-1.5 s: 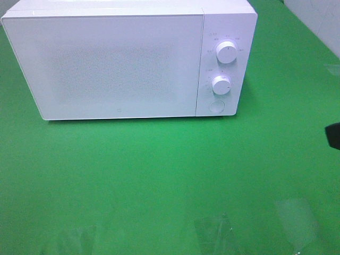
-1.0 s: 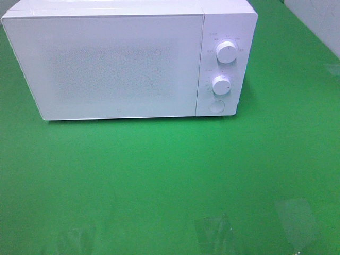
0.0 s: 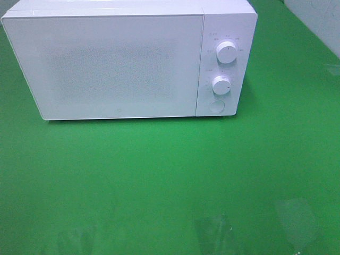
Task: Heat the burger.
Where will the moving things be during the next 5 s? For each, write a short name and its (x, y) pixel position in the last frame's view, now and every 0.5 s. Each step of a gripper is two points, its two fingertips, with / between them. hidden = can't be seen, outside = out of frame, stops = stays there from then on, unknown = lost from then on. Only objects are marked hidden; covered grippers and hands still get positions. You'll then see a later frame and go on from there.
right gripper: outside outside outside outside (309, 39)/(316, 66) (275, 68)/(273, 95) (241, 96)/(231, 124) (232, 100)/(220, 117) (244, 100)/(244, 113) (241, 121)/(242, 126) (238, 115)/(239, 120)

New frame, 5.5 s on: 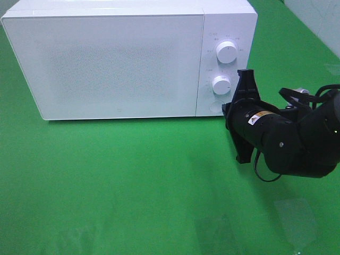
white microwave door: (109, 66) (109, 66) (109, 66) (109, 66) (109, 66) (95, 94) (73, 112) (68, 115) stops
right gripper: (224, 106)/(224, 110) (218, 105)/(219, 109) (218, 105)/(218, 109) (216, 104)/(216, 108) (214, 104)/(214, 108) (213, 104)/(214, 107) (213, 104)/(214, 107) (215, 106)/(215, 109) (217, 108)/(216, 112) (219, 111)/(218, 114) (224, 107)/(222, 112)

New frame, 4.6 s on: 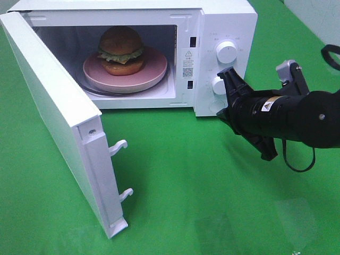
right gripper: (219, 112)/(218, 115) (225, 106)/(223, 111) (232, 100)/(229, 107) (236, 89)/(236, 109) (229, 69)/(242, 109) (197, 73)/(213, 118) (163, 68)/(177, 111) (144, 60)/(158, 104) (139, 57)/(150, 97) (135, 58)/(143, 96) (134, 65)/(141, 95)

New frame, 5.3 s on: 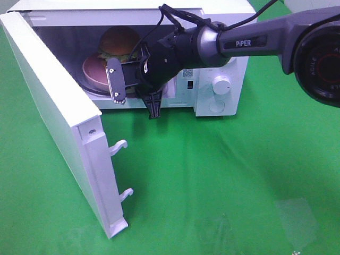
burger: (121, 51) (122, 52) (119, 60) (119, 68) (123, 75) (133, 75) (152, 73) (178, 76) (222, 84) (277, 86) (322, 76)
pink plate: (125, 70) (122, 72) (122, 80) (127, 87) (134, 94) (144, 97) (161, 99) (189, 106) (238, 118) (294, 124) (334, 110)
right gripper: (135, 77)/(138, 88) (130, 81)/(132, 88) (135, 88)/(137, 95) (143, 96)/(145, 102) (154, 104)/(156, 110) (167, 109)/(169, 115) (187, 113)/(189, 120) (211, 130)/(215, 137) (256, 151)/(260, 162) (306, 159)/(311, 176) (332, 134)/(331, 154)

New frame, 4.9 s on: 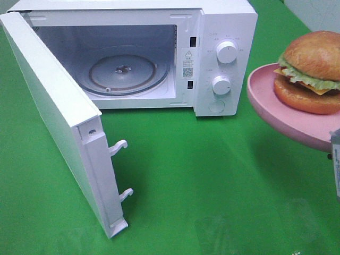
burger: (318, 72) (339, 93) hidden hidden hidden hidden hidden hidden hidden hidden hidden
pink plate: (332, 108) (339, 118) hidden hidden hidden hidden hidden hidden hidden hidden hidden
right gripper: (330, 133)/(329, 156) (339, 138)/(339, 147) (339, 154)/(339, 167) (339, 154)/(339, 170) (339, 159)/(339, 182) (339, 165)/(337, 198) (339, 165)/(329, 183) (339, 165)/(329, 181) outside outside outside

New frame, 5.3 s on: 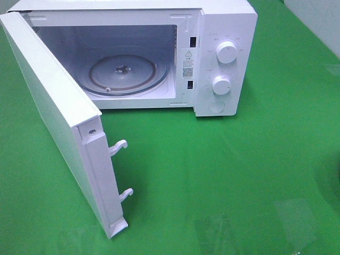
white microwave door: (66, 116) (66, 116) (66, 116) (66, 116) (66, 116) (66, 116) (70, 115) (73, 113) (105, 84) (108, 69) (109, 67)
left gripper: outside outside outside outside outside outside outside (36, 88)/(37, 117) (76, 76)/(80, 105) (117, 72)/(124, 96) (146, 67)/(154, 91)

